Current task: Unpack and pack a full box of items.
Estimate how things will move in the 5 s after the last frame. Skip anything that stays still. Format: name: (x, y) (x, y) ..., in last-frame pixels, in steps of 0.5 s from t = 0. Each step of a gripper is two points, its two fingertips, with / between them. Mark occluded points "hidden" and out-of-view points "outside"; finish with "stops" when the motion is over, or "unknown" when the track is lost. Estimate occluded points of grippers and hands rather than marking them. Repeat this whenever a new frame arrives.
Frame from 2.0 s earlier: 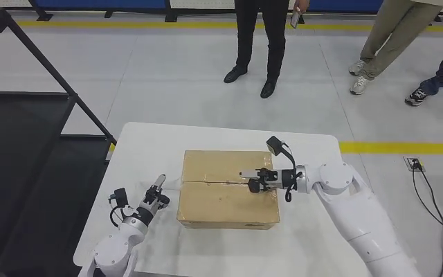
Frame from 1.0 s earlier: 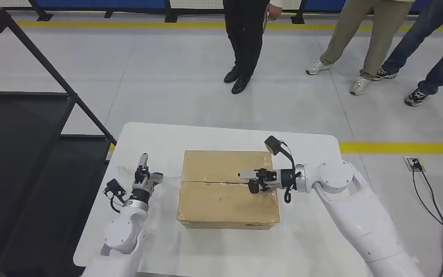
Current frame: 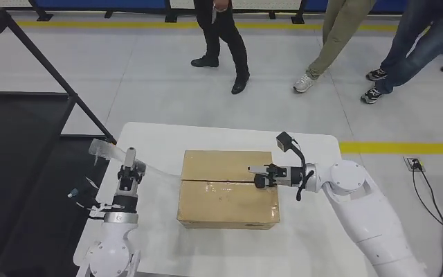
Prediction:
clear packing tape strip: (134, 162) (150, 152) (169, 145) (196, 153) (202, 167) (211, 173) (218, 177) (215, 175) (216, 176) (224, 178) (226, 178)
robot's left gripper: (136, 164)/(131, 149) (148, 158)/(150, 146) (169, 155)/(180, 146) (189, 158)/(206, 151) (196, 164)/(215, 160) (210, 169)/(233, 167) (220, 174)/(245, 173) (212, 167)/(229, 162) (221, 172)/(236, 164) (239, 178)/(263, 176) (225, 162)/(245, 160)
robot's right gripper: (249, 168)/(256, 179) (261, 165)/(262, 176) (284, 168)/(276, 176) (288, 169)/(279, 177) (288, 168)/(278, 176) (289, 168)/(280, 176) (291, 170)/(281, 178) (291, 170)/(281, 178) (293, 169)/(282, 178) (296, 171)/(285, 180) (297, 171)/(285, 180)

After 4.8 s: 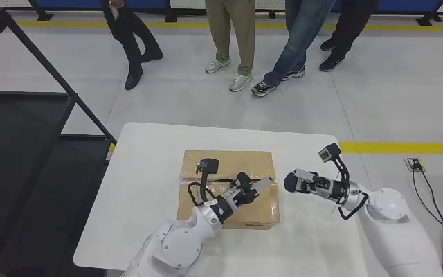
robot's left gripper: (245, 178)/(270, 179) (192, 157)/(199, 146) (206, 159)/(220, 149) (217, 166)/(238, 161) (226, 169)/(248, 167) (236, 172)/(261, 171) (246, 172)/(271, 170) (251, 168)/(273, 163) (192, 156)/(202, 148) (183, 164)/(189, 156) (183, 165)/(188, 157)
robot's right gripper: (297, 171)/(285, 180) (305, 175)/(289, 179) (308, 180)/(291, 182) (313, 183)/(294, 185) (312, 181)/(293, 183) (313, 180)/(293, 183) (313, 180)/(293, 183) (313, 178)/(291, 180) (299, 169)/(278, 176) (243, 168)/(244, 181) (242, 167)/(248, 181)

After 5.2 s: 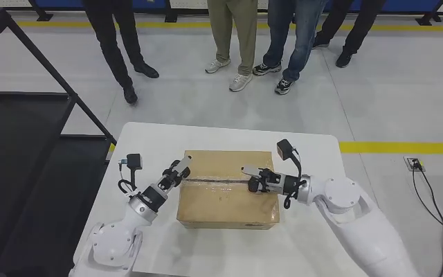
robot's left gripper: (183, 165)/(189, 157) (183, 166)/(187, 158) (182, 166)/(187, 158) (180, 166)/(183, 158) (180, 166)/(184, 158) (172, 167)/(172, 157) (162, 169)/(159, 159) (153, 173)/(147, 162) (148, 177)/(139, 166) (143, 179)/(133, 169) (143, 180)/(133, 169)
robot's right gripper: (243, 168)/(250, 182) (244, 178)/(245, 178) (236, 179)/(236, 180) (238, 179)/(238, 179) (251, 179)/(251, 179) (245, 181)/(245, 181) (230, 179)/(230, 179) (212, 179)/(212, 179) (197, 178)/(197, 178) (179, 179)/(180, 179) (180, 181)/(181, 181)

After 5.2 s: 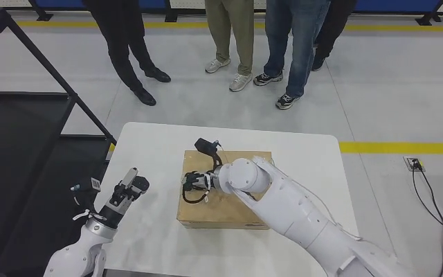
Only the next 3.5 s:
robot's left gripper: (143, 180)/(133, 169) (147, 178)/(139, 168) (150, 176)/(143, 165) (154, 174)/(148, 163) (156, 173)/(151, 161) (157, 172)/(152, 161) (158, 172)/(153, 160) (153, 170)/(147, 158)
robot's right gripper: (181, 181)/(182, 181) (198, 177)/(199, 177) (217, 176)/(217, 176) (235, 175)/(235, 175) (249, 179)/(249, 179) (257, 181)/(257, 181) (266, 181)/(267, 182) (299, 169)/(299, 169)

